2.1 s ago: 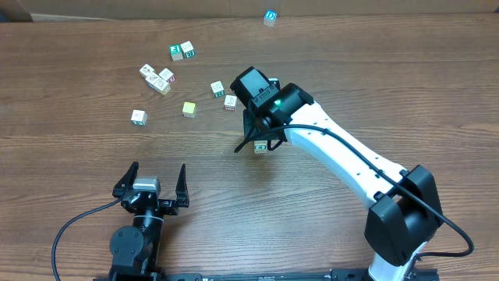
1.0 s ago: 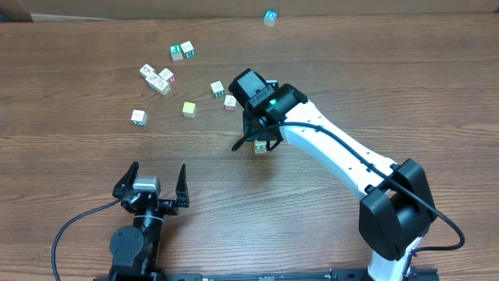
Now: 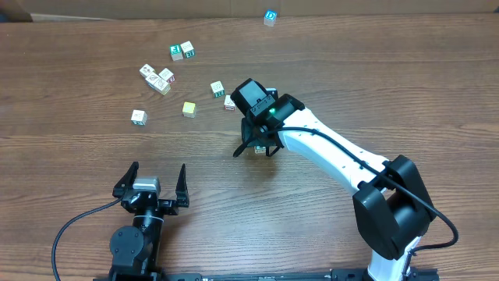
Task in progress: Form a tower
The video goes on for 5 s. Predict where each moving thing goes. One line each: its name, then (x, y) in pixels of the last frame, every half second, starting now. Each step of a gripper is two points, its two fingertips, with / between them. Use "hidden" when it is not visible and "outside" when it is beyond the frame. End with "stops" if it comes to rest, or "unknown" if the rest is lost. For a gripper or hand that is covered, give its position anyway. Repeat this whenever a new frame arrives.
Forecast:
robot's right gripper: (251, 136)/(274, 135) (251, 141)/(273, 140) (257, 143)/(268, 142) (258, 143)/(267, 142) (256, 145)/(273, 144) (254, 140)/(270, 139) (257, 140)/(268, 139) (257, 138)/(267, 137) (258, 139)/(268, 138) (251, 140)/(274, 137) (248, 127)/(276, 124)

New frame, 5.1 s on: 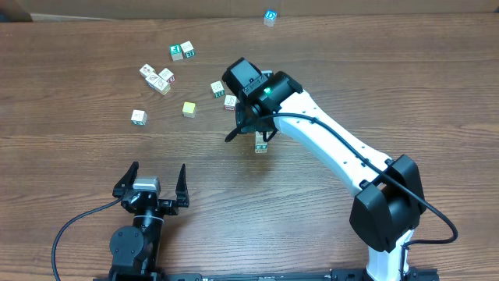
robot's right gripper: (248, 123)/(275, 120) (250, 125)/(279, 121) (248, 119)/(287, 116) (289, 118)/(290, 118) (292, 144)/(292, 144) (290, 152)/(290, 152) (277, 159)/(277, 159) (277, 162)/(277, 162) (277, 163)/(277, 163) (272, 162)/(272, 162) (276, 172)/(276, 172)

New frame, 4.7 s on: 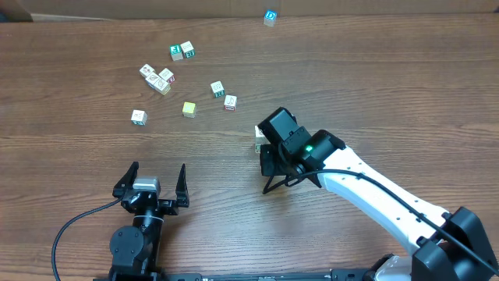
robot's right gripper: (272, 162)/(272, 162) (277, 161)/(277, 161) (273, 156)/(273, 156) (270, 152)/(270, 152) (268, 150)/(268, 150) (266, 149)/(266, 149) (265, 147)/(265, 147) stops

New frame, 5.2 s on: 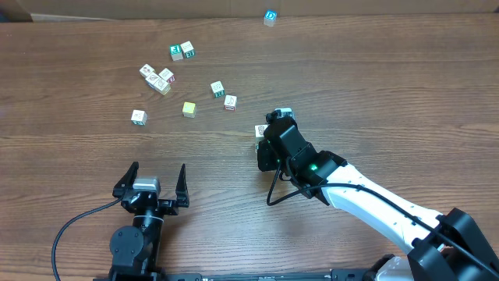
robot's right gripper: (264, 146)/(264, 146) (265, 144)/(265, 144) (265, 144)/(265, 144) (270, 149)/(270, 149) (272, 148)/(272, 148) (278, 144)/(278, 144) (283, 131)/(316, 139) stops

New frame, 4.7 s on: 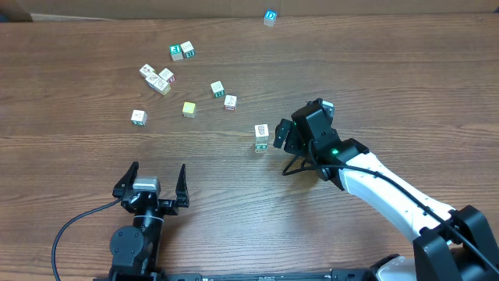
robot's right gripper: (280, 131)/(314, 140) (280, 131)/(314, 140) (280, 128)/(314, 137) (295, 86)/(326, 93) (311, 105)/(346, 101) (321, 116)/(358, 111) (320, 134)/(356, 128) (320, 145)/(355, 140) (319, 140)/(353, 135) (317, 153)/(351, 148) (317, 163)/(351, 158)

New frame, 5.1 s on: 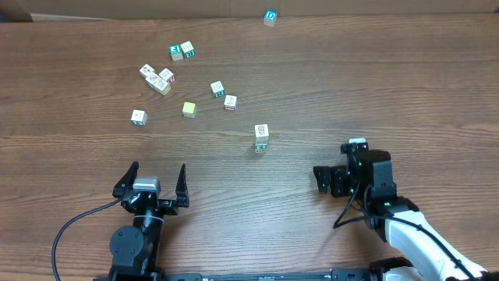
robot's right gripper: (318, 170)/(351, 165) (317, 164)/(350, 159) (319, 160)/(352, 153) (320, 165)/(353, 157) (323, 169)/(356, 162) (324, 172)/(357, 165) (325, 172)/(359, 164) (326, 174)/(360, 166) (327, 175)/(362, 167) (330, 170)/(366, 161) (333, 166)/(371, 156)

